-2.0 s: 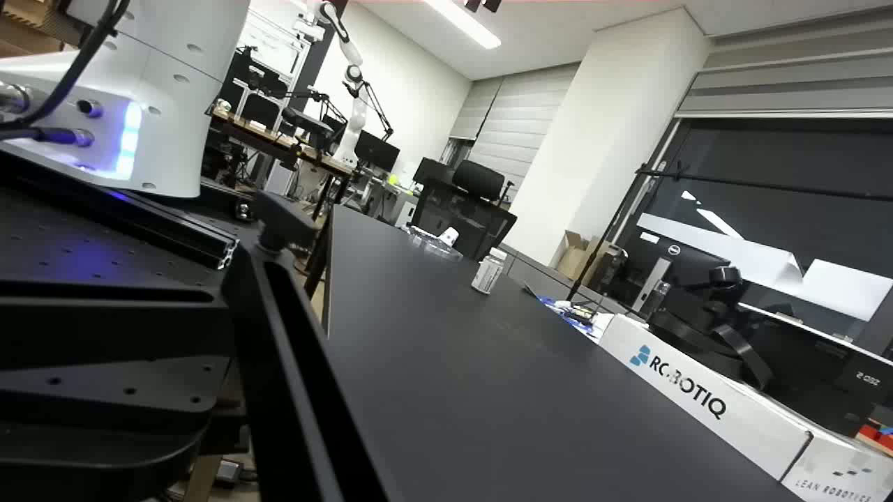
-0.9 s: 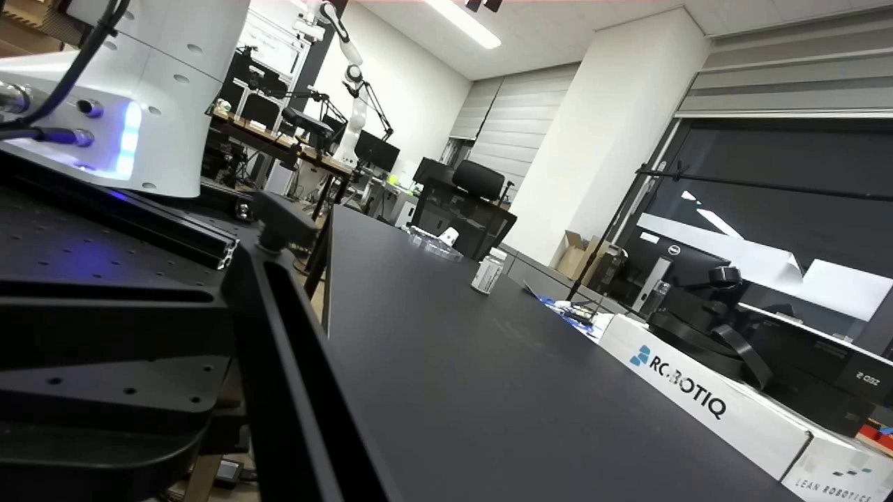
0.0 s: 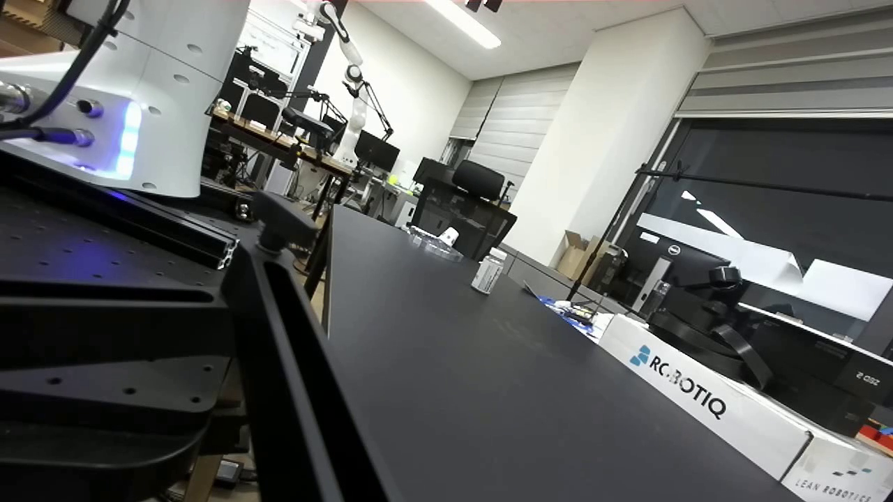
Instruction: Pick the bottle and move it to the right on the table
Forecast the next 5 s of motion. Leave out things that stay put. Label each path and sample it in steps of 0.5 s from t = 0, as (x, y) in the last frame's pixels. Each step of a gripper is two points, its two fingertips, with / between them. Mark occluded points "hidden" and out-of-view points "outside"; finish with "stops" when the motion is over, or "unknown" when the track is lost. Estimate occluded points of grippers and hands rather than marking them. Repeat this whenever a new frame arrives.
gripper: (491, 10)/(473, 10) (510, 23)/(491, 25) (570, 87)/(551, 92) (576, 138)/(567, 143) (578, 142)/(569, 146) (574, 161)/(567, 164) (556, 199)/(559, 201) (531, 219)/(538, 221) (519, 230)/(527, 230) (509, 239)/(515, 236) (505, 244)/(510, 240)

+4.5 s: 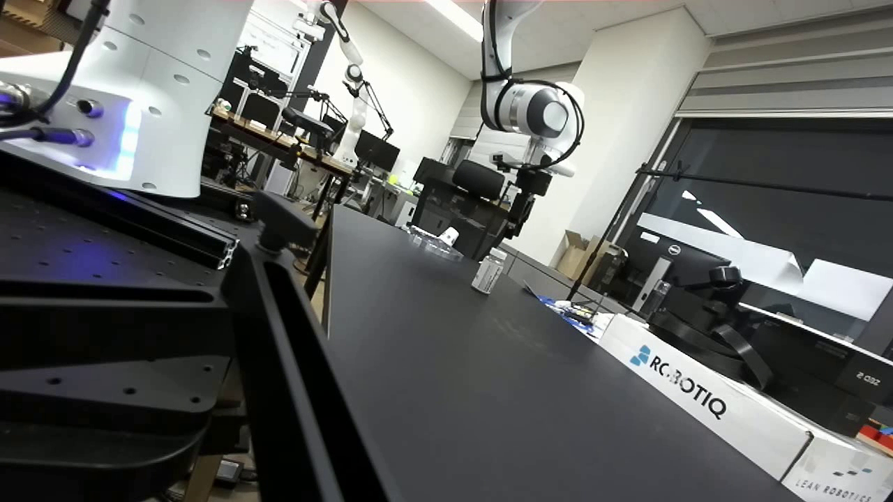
small white labeled bottle: (488, 271) (488, 271) (488, 271) (488, 271) (488, 271) (489, 266) (494, 252) (528, 233) (543, 225) (550, 226) (615, 254)
gripper: (509, 238)/(516, 235) (505, 244)/(510, 240) (503, 247)/(506, 243) (501, 251)/(504, 246) (499, 260)/(500, 254) (498, 264)/(498, 259) (501, 245)/(501, 241) (534, 222)/(531, 220) (562, 212)/(558, 210) (559, 215)/(555, 213) (626, 234)/(625, 231)

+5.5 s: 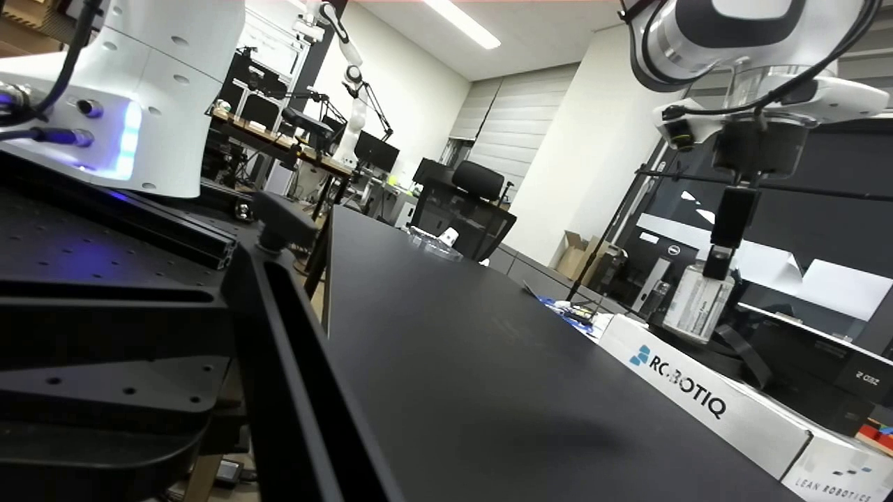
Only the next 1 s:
small white labeled bottle: (699, 301) (701, 384) (695, 427)
gripper: (715, 276)/(717, 273) (726, 361)/(739, 355) (701, 415)/(720, 410)

